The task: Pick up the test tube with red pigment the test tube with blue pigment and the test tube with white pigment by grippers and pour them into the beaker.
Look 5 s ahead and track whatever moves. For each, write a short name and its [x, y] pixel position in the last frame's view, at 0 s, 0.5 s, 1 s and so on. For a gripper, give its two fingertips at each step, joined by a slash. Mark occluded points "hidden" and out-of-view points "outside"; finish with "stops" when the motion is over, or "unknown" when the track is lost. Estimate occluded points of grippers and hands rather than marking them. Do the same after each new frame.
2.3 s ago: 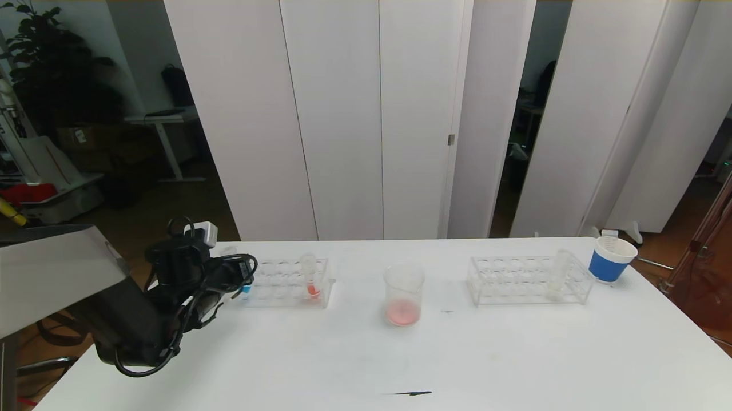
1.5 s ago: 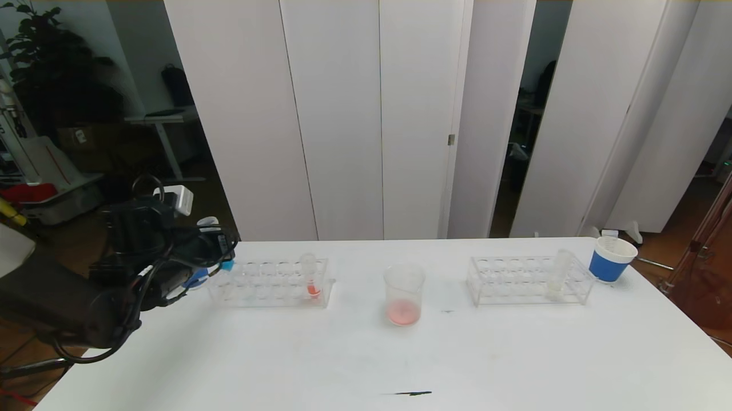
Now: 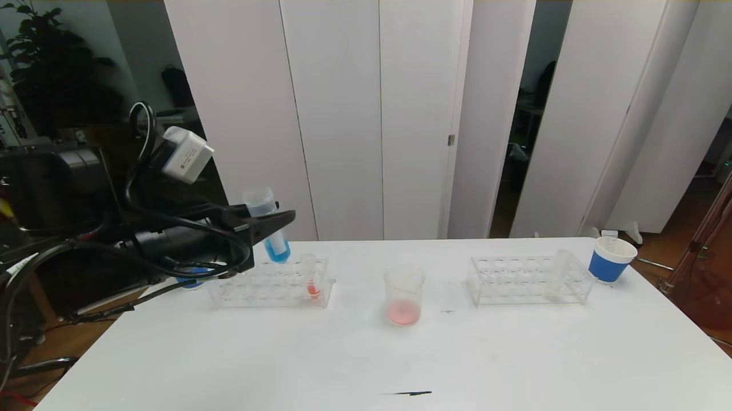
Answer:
test tube with blue pigment: [269, 225] [325, 220] [360, 215] [372, 227] [376, 226] [378, 224] [381, 223] [382, 221] [383, 219] stops
black robot gripper: [296, 213]/[272, 205] [351, 214]/[330, 201] [385, 211]/[366, 197] [394, 229]/[381, 212] [391, 232]/[390, 212] [392, 230]/[393, 211] [392, 228]/[396, 209] [392, 227]/[398, 207] stops

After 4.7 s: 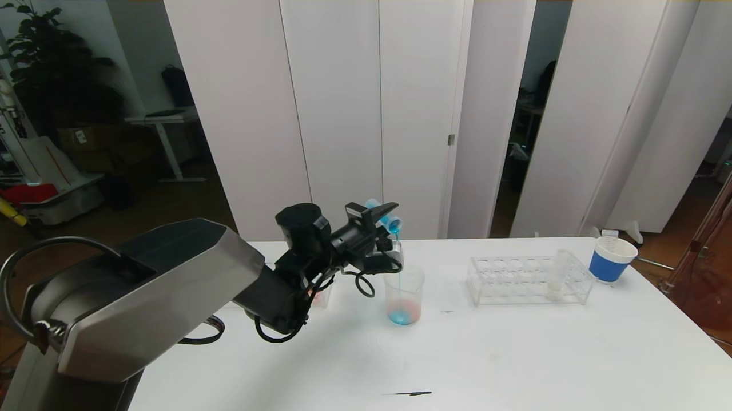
test tube with blue pigment: [383, 217] [384, 214] [385, 211] [385, 210] [385, 209] [385, 207] [378, 201] [339, 176] [276, 174] [214, 195] [185, 206]
black robot gripper: [391, 224]/[399, 204] [391, 220]/[400, 201] [391, 217]/[401, 198] [391, 215]/[401, 197] [390, 214]/[401, 196] [389, 212]/[401, 195] [383, 204]/[393, 187] [352, 178]/[350, 158] [294, 169]/[278, 155] [233, 186]/[210, 183] [203, 197]/[179, 196]

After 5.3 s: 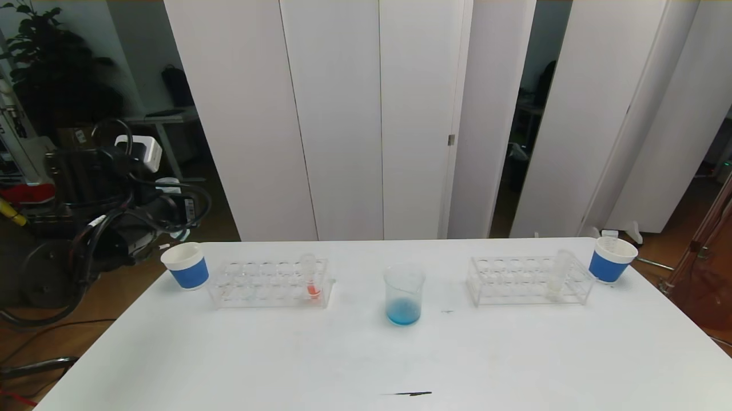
test tube with blue pigment: [173, 209] [158, 195] [167, 227] [175, 236] [182, 245] [189, 253] [190, 256] stops
black robot gripper: [190, 200]/[166, 200] [174, 185]/[152, 186] [183, 218]/[161, 218] [191, 227]/[169, 227] [199, 235]/[177, 235] [205, 240]/[180, 240] [198, 232]/[168, 233] [192, 223]/[155, 225] [172, 245]/[109, 245] [156, 272]/[69, 268] outside

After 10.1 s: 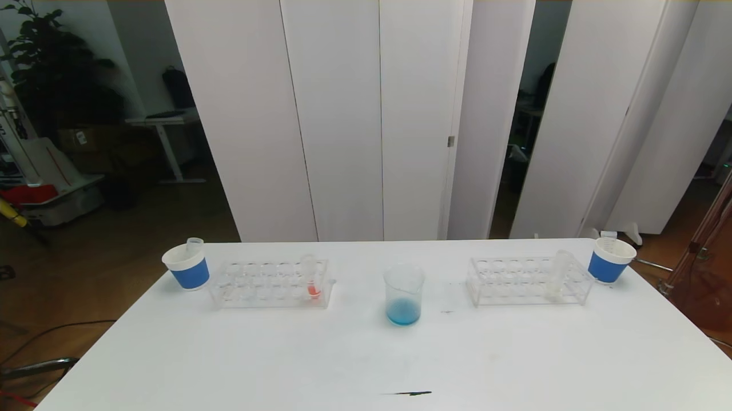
black robot gripper: outside outside outside [220, 239]/[149, 239] [279, 263]/[218, 265] [304, 273]/[248, 278] [314, 267]/[265, 271] [323, 262]/[279, 264] [326, 258]/[285, 261] stops

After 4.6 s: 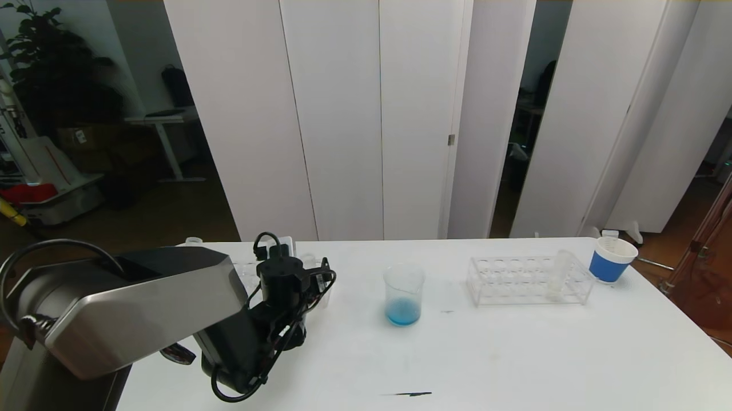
test tube with red pigment: [311, 277] [310, 277] [308, 276] [306, 274] [301, 259] [298, 243] [313, 228] [340, 216] [362, 217] [381, 218] [390, 222]
black robot gripper: [327, 259]/[287, 263] [324, 260]/[291, 263] [321, 260]/[295, 263] [318, 259]/[298, 262] [311, 244]/[292, 246] [309, 229]/[289, 231] [328, 213]/[306, 214] [356, 202]/[336, 198] [381, 208]/[361, 198] [404, 214]/[385, 198] [416, 222]/[403, 204]

